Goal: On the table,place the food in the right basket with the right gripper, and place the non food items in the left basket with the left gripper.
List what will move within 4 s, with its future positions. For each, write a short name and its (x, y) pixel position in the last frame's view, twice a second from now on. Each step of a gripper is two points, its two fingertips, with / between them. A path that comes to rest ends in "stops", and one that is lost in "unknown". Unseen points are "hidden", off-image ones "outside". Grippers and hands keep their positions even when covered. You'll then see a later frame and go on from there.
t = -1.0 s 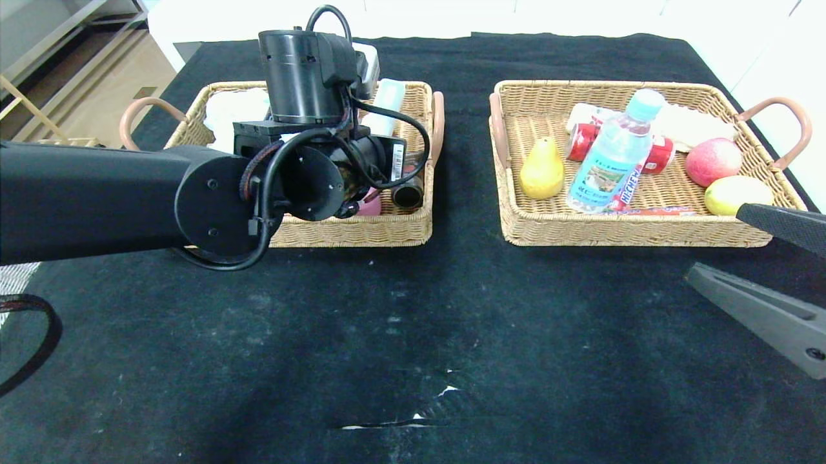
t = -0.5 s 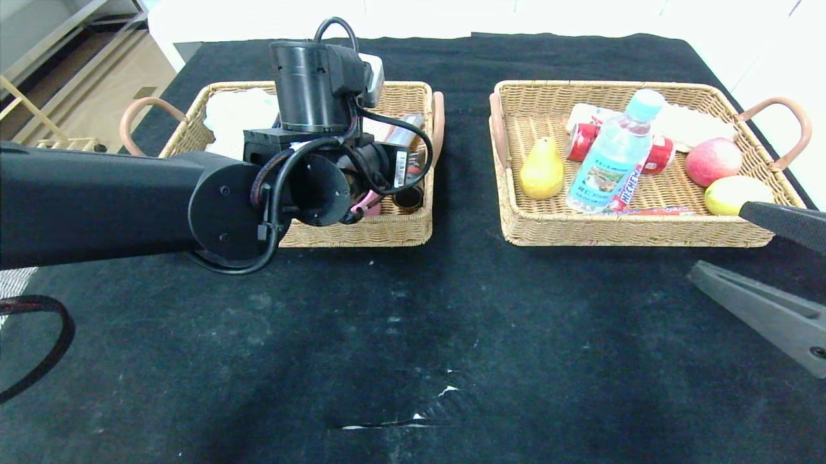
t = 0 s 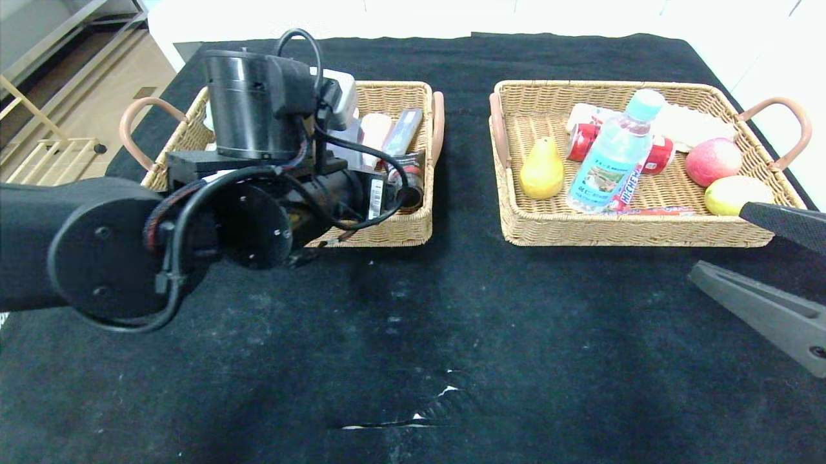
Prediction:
left gripper: (305, 170)/(364, 178) (170, 205)/(229, 227) (36, 241)/(94, 276) outside outside outside outside outside outside

